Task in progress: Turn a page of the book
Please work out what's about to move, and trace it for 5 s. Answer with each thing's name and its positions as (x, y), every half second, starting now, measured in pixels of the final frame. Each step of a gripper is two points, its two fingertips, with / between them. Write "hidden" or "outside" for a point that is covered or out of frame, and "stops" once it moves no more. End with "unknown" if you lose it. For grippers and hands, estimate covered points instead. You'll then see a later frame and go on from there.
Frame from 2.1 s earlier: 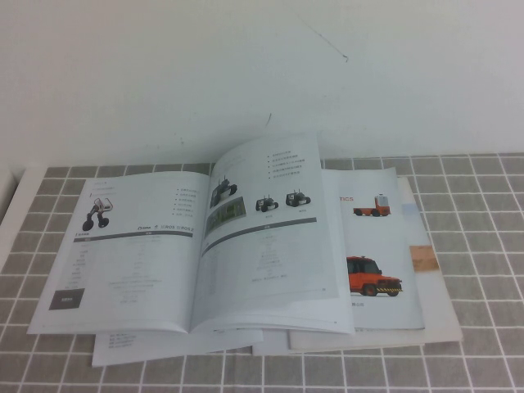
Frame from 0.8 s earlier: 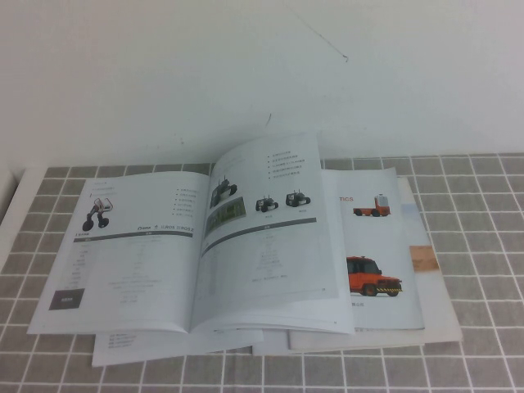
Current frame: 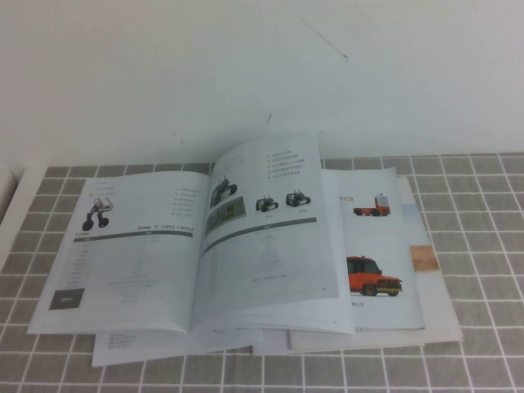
printed book page: (265, 228) (265, 228) (265, 228) (262, 223) (251, 216) (240, 208) (227, 202) (235, 206) (248, 213) (256, 218) (250, 218)
robot's left gripper: outside (75, 264)/(75, 264) (147, 303)/(147, 303) (155, 308)/(155, 308) (159, 305)/(159, 305) (172, 301)/(172, 301) (157, 128)/(157, 128) (160, 156)/(160, 156) (167, 217)/(167, 217) (190, 248)/(190, 248) (185, 252)/(185, 252)
robot's right gripper: outside (419, 217)/(419, 217) (365, 203)/(373, 202) (366, 203)/(367, 203) (311, 228)/(311, 228) (262, 235)/(263, 234) (241, 229)/(241, 229) (246, 229)/(247, 229) (321, 167)/(333, 162) (357, 182)/(370, 176) (316, 261)/(319, 260)

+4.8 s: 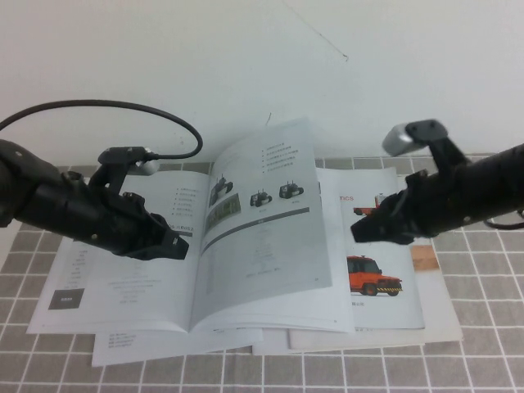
printed book page: (260, 222) (235, 213) (209, 204) (174, 218) (133, 246) (126, 252) stops
robot's left gripper: (186, 250)/(186, 250) (193, 253)/(193, 253) (188, 164)/(188, 164) (185, 155)/(185, 155) (139, 210)/(139, 210) (160, 287)/(160, 287) (164, 280)/(164, 280) (133, 163)/(133, 163) (33, 115)/(33, 115) outside outside
robot's right gripper: (354, 233)/(359, 231) (276, 229)/(278, 228) (218, 242)/(220, 241) (183, 264)/(185, 263) (200, 284)/(202, 283) (270, 291)/(272, 290) (278, 274)/(280, 273) (314, 107)/(316, 104) outside outside outside

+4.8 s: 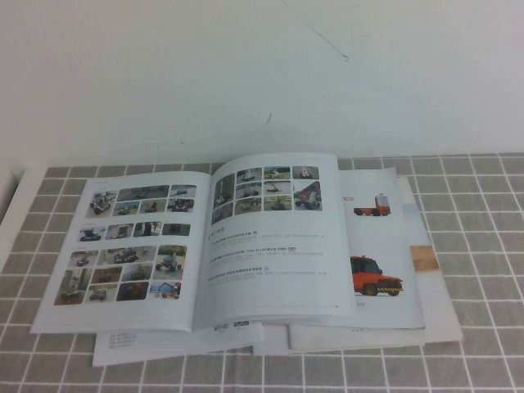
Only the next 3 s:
robot's left gripper: outside (14, 384)/(14, 384) outside outside outside outside outside

